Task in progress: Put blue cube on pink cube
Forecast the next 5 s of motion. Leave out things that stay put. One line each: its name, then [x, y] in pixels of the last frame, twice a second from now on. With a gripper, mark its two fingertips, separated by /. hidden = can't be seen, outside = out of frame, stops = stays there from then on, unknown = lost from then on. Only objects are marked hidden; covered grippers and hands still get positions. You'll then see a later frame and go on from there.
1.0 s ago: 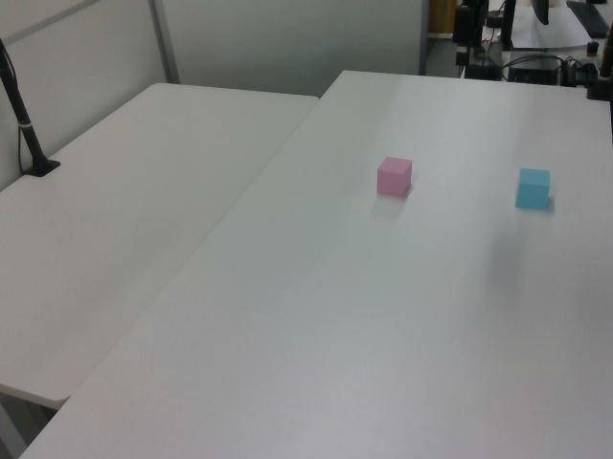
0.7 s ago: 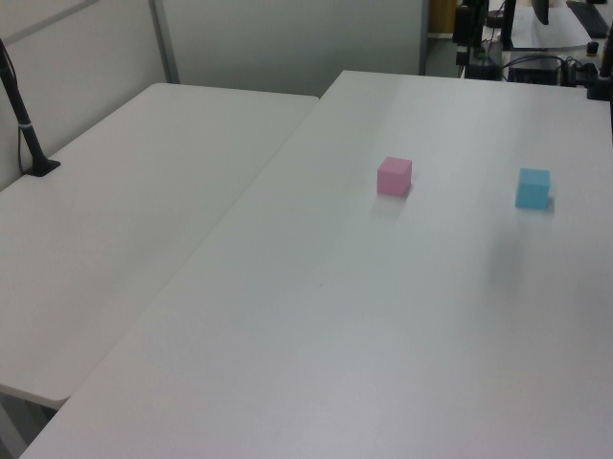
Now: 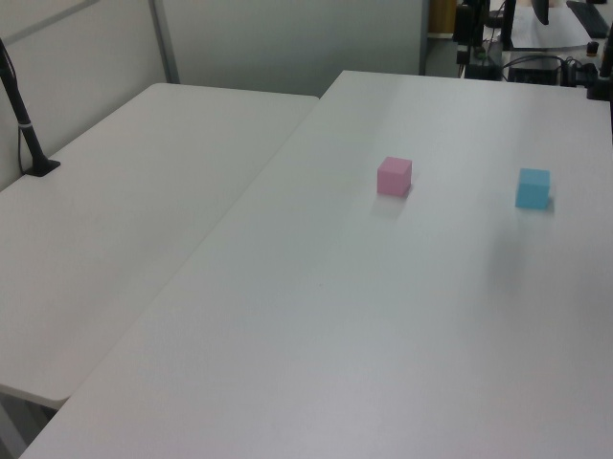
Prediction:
blue cube: [533, 188] [533, 188] [533, 188] [533, 188] [533, 188] [533, 188] [533, 188] [533, 188] [533, 188] [533, 183] [537, 147]
gripper: [475, 47]/[463, 65] [484, 43]/[472, 60] [537, 47]/[528, 65] [556, 60]/[549, 77] [547, 102]/[539, 121] [542, 137]/[536, 160] [539, 151]/[538, 173] [540, 166]/[540, 188] [535, 176]/[535, 197] [534, 181]/[533, 196] [539, 144]/[539, 158]

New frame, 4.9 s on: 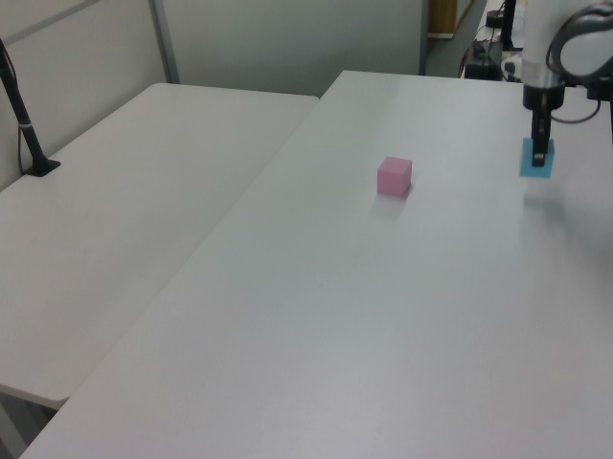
blue cube: [537, 158] [536, 86] [525, 57] [469, 68] [420, 98] [404, 117] [401, 139] [396, 148] [396, 149] stops
gripper: [539, 151]/[538, 166] [538, 83]/[538, 97] [529, 49]/[529, 61] [470, 61]/[466, 73] [425, 92]/[419, 105] [410, 113]/[403, 126] [407, 135]/[399, 148] [403, 143]/[392, 155] [403, 143]/[392, 156] [405, 138]/[390, 156] [409, 101]/[393, 119]

